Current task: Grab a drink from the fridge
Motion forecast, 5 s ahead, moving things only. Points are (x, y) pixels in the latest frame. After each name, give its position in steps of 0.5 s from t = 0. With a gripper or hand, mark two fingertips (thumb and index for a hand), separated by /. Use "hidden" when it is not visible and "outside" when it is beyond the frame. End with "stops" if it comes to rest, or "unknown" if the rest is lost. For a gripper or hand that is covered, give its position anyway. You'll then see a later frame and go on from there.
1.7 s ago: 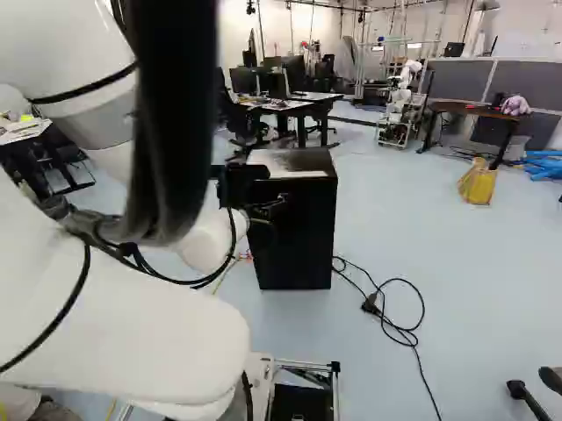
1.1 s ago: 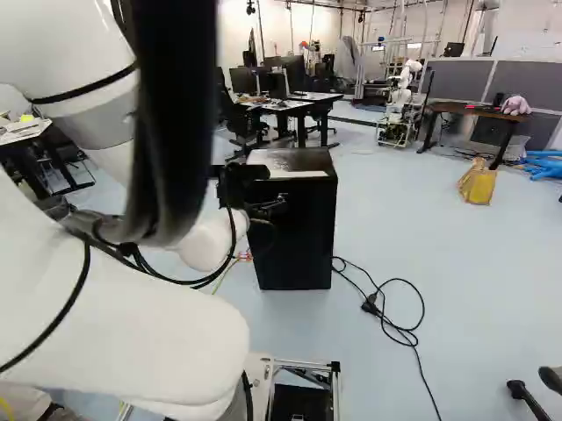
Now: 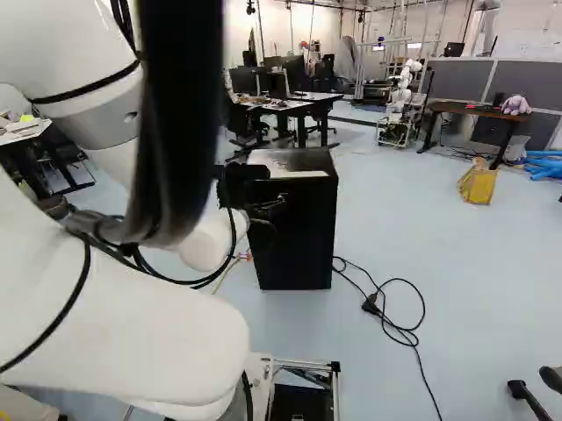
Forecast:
black mini fridge door: (292, 232) (301, 233) (309, 233) (317, 233) stops
black gripper with orange tips: (256, 194)/(285, 196) (255, 194)/(285, 197) (254, 194)/(284, 198) (254, 195)/(284, 198) (253, 195)/(283, 198) (250, 195)/(281, 199) (247, 195)/(278, 201) (243, 195)/(275, 203) (239, 194)/(271, 204) (237, 189)/(267, 202) (238, 189)/(266, 202)

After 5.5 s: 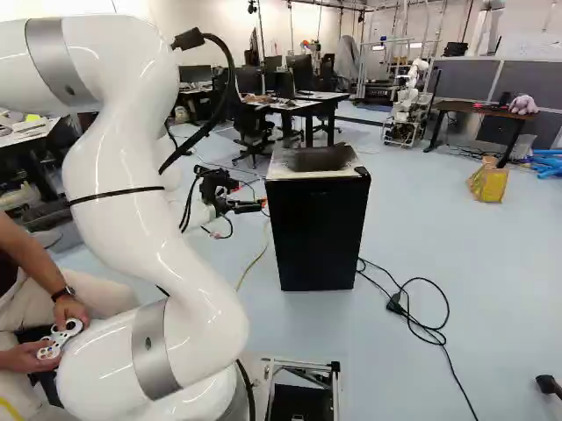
black gripper with orange tips: (242, 183)/(266, 199) (246, 181)/(269, 195) (250, 180)/(271, 195) (254, 184)/(275, 199) (258, 185)/(278, 199) (260, 184)/(280, 199) (262, 183)/(282, 198) (265, 182)/(284, 197) (266, 182)/(287, 197) (268, 182)/(289, 198) (269, 185)/(290, 200)
human hand on the right: (61, 331)/(88, 325) (59, 332)/(89, 325) (59, 332)/(88, 325) (56, 332)/(89, 325) (55, 332)/(89, 325) (55, 332)/(89, 324) (55, 332)/(89, 324) (54, 333)/(88, 323) (52, 333)/(87, 323) stops

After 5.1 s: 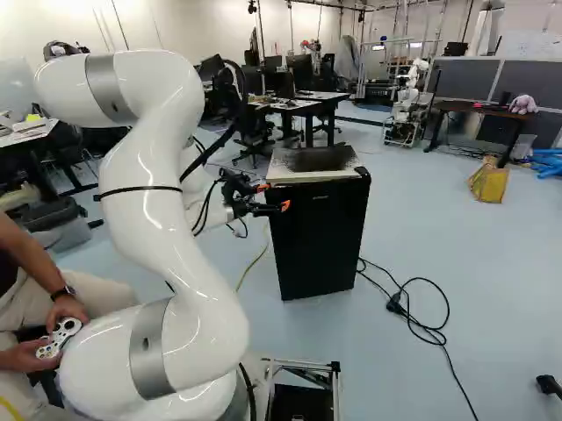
black mini fridge door: (318, 238) (319, 241) (320, 244) (320, 245) (320, 246) (320, 246) (322, 249) (328, 254) (335, 260) (343, 264) (353, 266)
black gripper with orange tips: (270, 186)/(290, 201) (268, 192)/(289, 207) (266, 199)/(289, 212) (268, 200)/(291, 214) (270, 202)/(293, 217) (273, 205)/(299, 221) (281, 210)/(306, 228) (294, 217)/(318, 239) (310, 226)/(332, 254) (329, 235)/(347, 271) (350, 236)/(362, 274)

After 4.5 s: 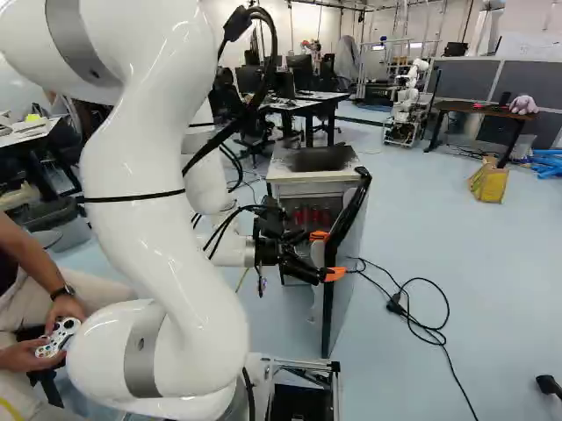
black mini fridge door: (343, 264) (353, 266) (362, 267) (375, 268) (387, 267) (392, 266) stops
black gripper with orange tips: (329, 235)/(347, 271) (350, 236)/(362, 274) (370, 237)/(378, 277) (391, 237)/(395, 279) (411, 236)/(411, 279) (411, 233)/(415, 275) (397, 228)/(409, 266) (383, 223)/(403, 258) (354, 217)/(382, 245) (330, 214)/(362, 233) (313, 214)/(346, 228)

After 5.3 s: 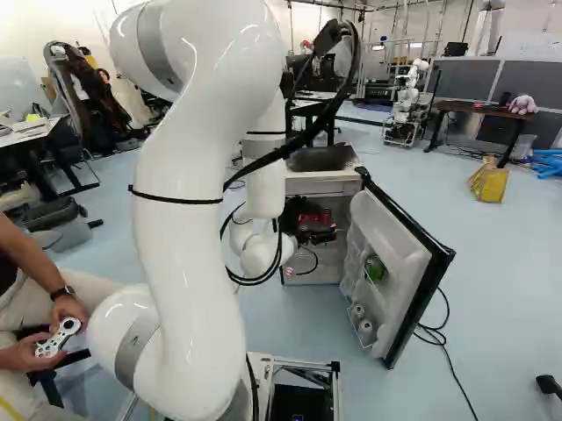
white game controller: (57, 339) (57, 339) (57, 339) (57, 339) (58, 339) (61, 340) (66, 344) (69, 348) stops
black gripper with orange tips: (304, 215)/(336, 225) (299, 217)/(329, 222) (299, 216)/(329, 220) (299, 215)/(327, 218) (299, 213)/(325, 216) (299, 211)/(324, 214) (300, 210)/(325, 213) (303, 210)/(328, 213) (305, 211)/(330, 213) stops
human hand on the left: (51, 335)/(65, 352) (51, 337)/(65, 352) (51, 336)/(66, 352) (51, 336)/(66, 352) (52, 337)/(68, 352) (54, 339)/(71, 353) (57, 344)/(76, 357) (63, 348)/(79, 361) (63, 352)/(80, 363) stops
human hand on the right: (54, 332)/(84, 329) (56, 331)/(85, 328) (57, 331)/(85, 328) (57, 331)/(85, 328) (58, 332)/(86, 328) (60, 333)/(88, 326) (64, 337)/(91, 328) (65, 343)/(93, 331) (67, 345)/(94, 332) (67, 344)/(94, 332) (71, 340)/(94, 332)

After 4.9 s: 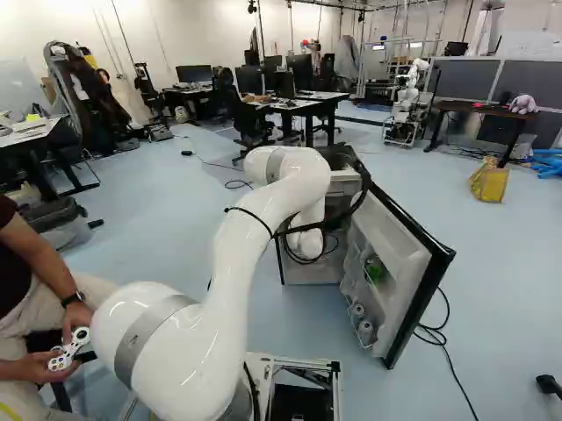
human hand on the right: (68, 344)/(94, 332) (77, 333)/(94, 331) (76, 334)/(94, 331) (76, 334)/(94, 331) (78, 334)/(94, 331) (69, 338)/(94, 331) (68, 340)/(94, 331) (68, 340)/(94, 331) (83, 334)/(95, 329) (80, 336)/(95, 329) (70, 341)/(94, 330)

